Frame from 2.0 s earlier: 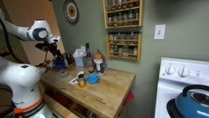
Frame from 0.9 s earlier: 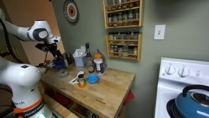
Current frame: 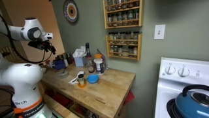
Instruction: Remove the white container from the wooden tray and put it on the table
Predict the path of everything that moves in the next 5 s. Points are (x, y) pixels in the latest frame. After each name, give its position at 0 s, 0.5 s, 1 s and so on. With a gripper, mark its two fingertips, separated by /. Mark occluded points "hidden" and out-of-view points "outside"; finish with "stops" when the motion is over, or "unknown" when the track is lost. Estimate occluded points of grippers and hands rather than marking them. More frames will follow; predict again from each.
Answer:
gripper: (55, 54)/(48, 52) (51, 54)/(43, 53) (51, 54)/(43, 52) (51, 54)/(43, 52) (49, 55)/(41, 55) (53, 55)/(45, 57) (52, 56)/(44, 58) (52, 58)/(45, 60) (53, 60)/(46, 63) (51, 62)/(46, 63) (53, 62)/(47, 64)

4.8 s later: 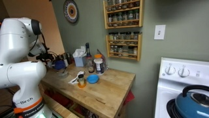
small white container: (50, 64) (50, 64) (50, 64) (50, 64) (50, 62) (50, 56) (54, 57) (57, 58) (61, 60) (69, 61) (73, 63)
gripper: (52, 62)/(48, 63) (52, 61)/(45, 63) (52, 61)/(45, 64) (52, 62)/(48, 64) (52, 59)/(47, 60) (51, 52)/(47, 53) (52, 52)/(48, 53) (58, 55)/(54, 56) (62, 57)/(59, 58) (72, 57)/(69, 57) (73, 61)/(71, 61)

